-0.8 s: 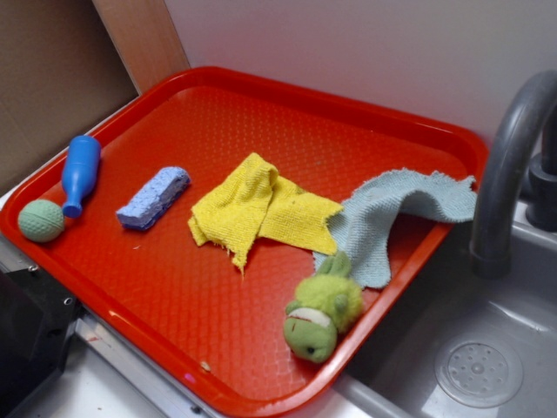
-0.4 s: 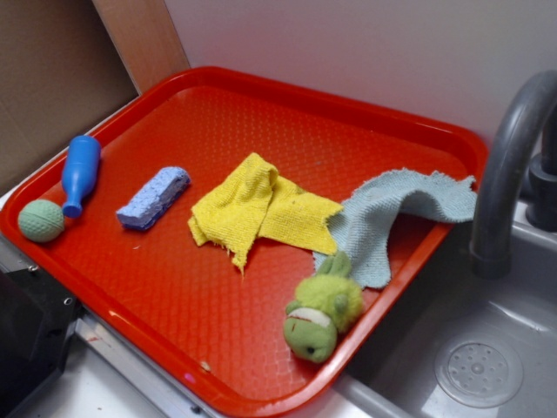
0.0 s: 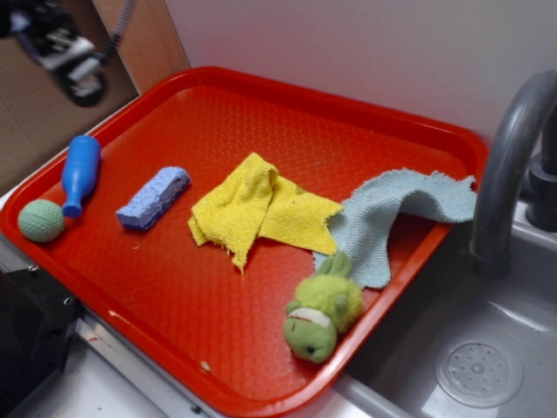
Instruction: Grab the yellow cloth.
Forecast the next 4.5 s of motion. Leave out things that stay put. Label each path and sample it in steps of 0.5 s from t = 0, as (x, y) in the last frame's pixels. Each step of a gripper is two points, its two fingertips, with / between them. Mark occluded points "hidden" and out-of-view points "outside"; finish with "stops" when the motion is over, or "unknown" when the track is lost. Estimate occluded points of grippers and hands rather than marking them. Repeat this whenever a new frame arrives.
yellow cloth: (259, 212) (261, 212) (262, 213) (260, 212) (260, 212) (254, 213) (248, 214) (238, 210) (216, 187) (119, 93)
blue sponge: (153, 199) (153, 199) (153, 199) (153, 199) (153, 199) (153, 199) (153, 199) (153, 199) (153, 199) (139, 197)
robot's right gripper: (65, 58)/(98, 87) (198, 123)/(218, 160) (235, 170)/(251, 201) (232, 167)/(239, 182) (253, 148)/(258, 171) (289, 163)/(277, 205) (270, 172)/(261, 210) (233, 168)/(232, 186) (192, 130)/(193, 141) (84, 6)/(95, 8)

